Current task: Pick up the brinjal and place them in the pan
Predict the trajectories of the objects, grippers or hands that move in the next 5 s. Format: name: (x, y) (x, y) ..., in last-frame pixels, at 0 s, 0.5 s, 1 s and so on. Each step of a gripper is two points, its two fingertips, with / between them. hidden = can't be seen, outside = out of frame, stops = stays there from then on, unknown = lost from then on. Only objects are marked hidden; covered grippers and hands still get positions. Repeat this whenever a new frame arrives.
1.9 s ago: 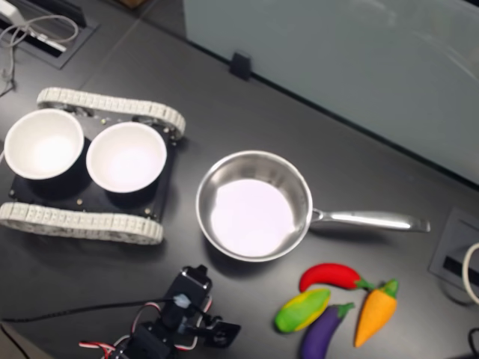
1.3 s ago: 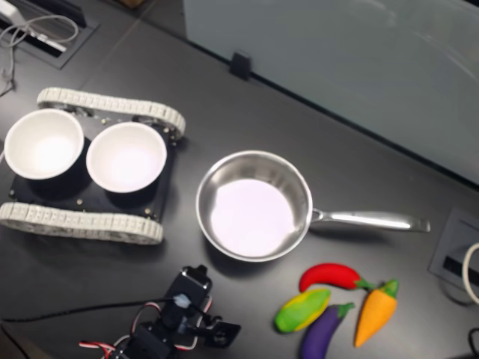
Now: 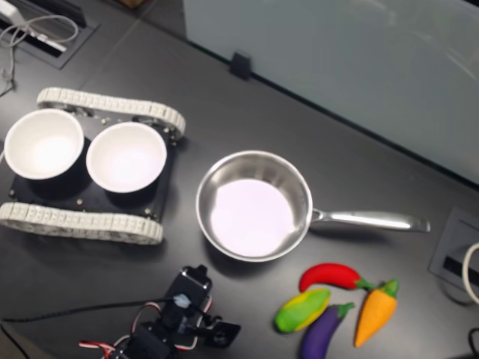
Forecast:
robot's right gripper: (203, 266)/(202, 267) (202, 266)/(202, 267) (203, 266)/(202, 267) (203, 266)/(202, 267) (198, 265)/(197, 266) (200, 268)/(199, 269) (202, 269)/(201, 270) (204, 268)/(203, 269) (208, 270)/(207, 271) (219, 273)/(218, 274) (217, 273)/(217, 274)

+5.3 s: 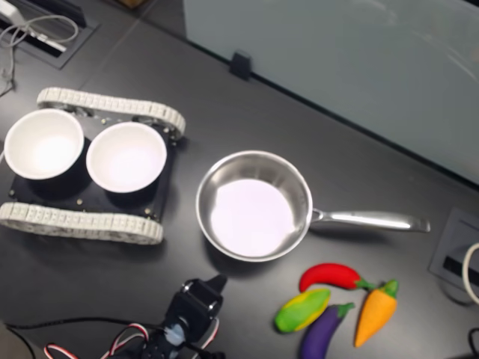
robot's right gripper: (225, 275)/(224, 276) (245, 287)/(244, 287) (272, 302)/(270, 302) (308, 324)/(307, 324) (337, 340)/(336, 340) (363, 344)/(346, 345) (391, 343)/(353, 349) (385, 335)/(339, 349) (371, 325)/(314, 349) (363, 333)/outside (366, 345)/outside

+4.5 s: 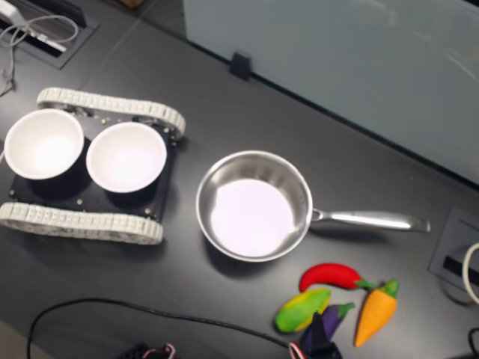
purple toy eggplant: (323, 333) (323, 333) (322, 332) (320, 331) (319, 332) (318, 332) (318, 332) (321, 333) (334, 337) (347, 340) (364, 328)
orange toy carrot: (377, 312) (377, 312) (377, 312) (377, 312) (377, 312) (377, 312) (377, 312) (379, 314) (386, 322) (394, 331) (396, 334)
robot's right gripper: (363, 333)/outside (366, 345)/outside (356, 333)/(306, 358) (346, 327)/(300, 352) (343, 327)/(301, 350) (322, 330)/(297, 345) (303, 337)/(296, 342) (304, 338)/(297, 342) (323, 341)/(316, 344) (344, 334)/(337, 336) (366, 327)/(358, 328)

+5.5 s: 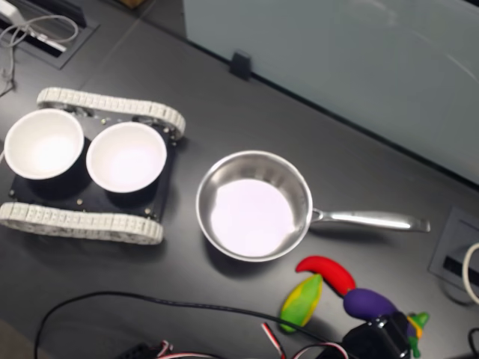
purple toy eggplant: (382, 313) (363, 276) (344, 239) (323, 207) (298, 187) (275, 177) (247, 175) (226, 179) (228, 190) (237, 199) (245, 207)
robot's right gripper: (392, 313)/(384, 313) (399, 283)/(390, 284) (381, 235)/(373, 237) (345, 201)/(339, 205) (320, 181)/(315, 185) (290, 168)/(286, 173) (258, 165)/(255, 170) (237, 172)/(234, 178) (242, 183)/(239, 188) (249, 199)/(246, 204) (260, 205)/(257, 210)

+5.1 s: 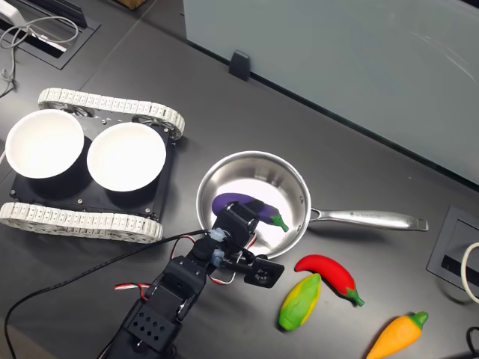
purple toy eggplant: (247, 209) (248, 210) (257, 209) (267, 207) stops
robot's right gripper: (261, 206)/(257, 211) (262, 207)/(258, 212) (273, 192)/(256, 216) (279, 171)/(248, 217) (281, 172)/(252, 215) (263, 198)/(260, 202) (260, 197)/(260, 198) (251, 205)/(251, 206) (238, 220)/(238, 221) (221, 230)/(221, 231) (218, 238)/(217, 238)

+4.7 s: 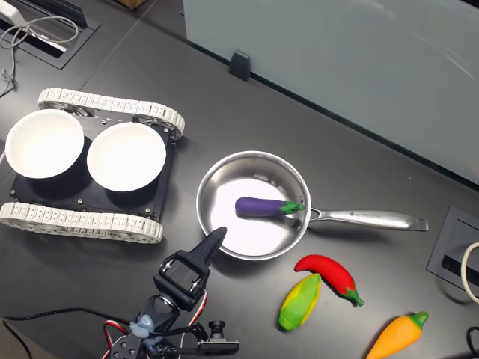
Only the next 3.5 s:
robot's right gripper: (218, 235)/(218, 235) (216, 239)/(216, 239) (215, 246)/(214, 247) (212, 260)/(211, 262) (211, 261)/(211, 262) (210, 260)/(209, 261) (217, 262)/(215, 264) (215, 263)/(214, 264)

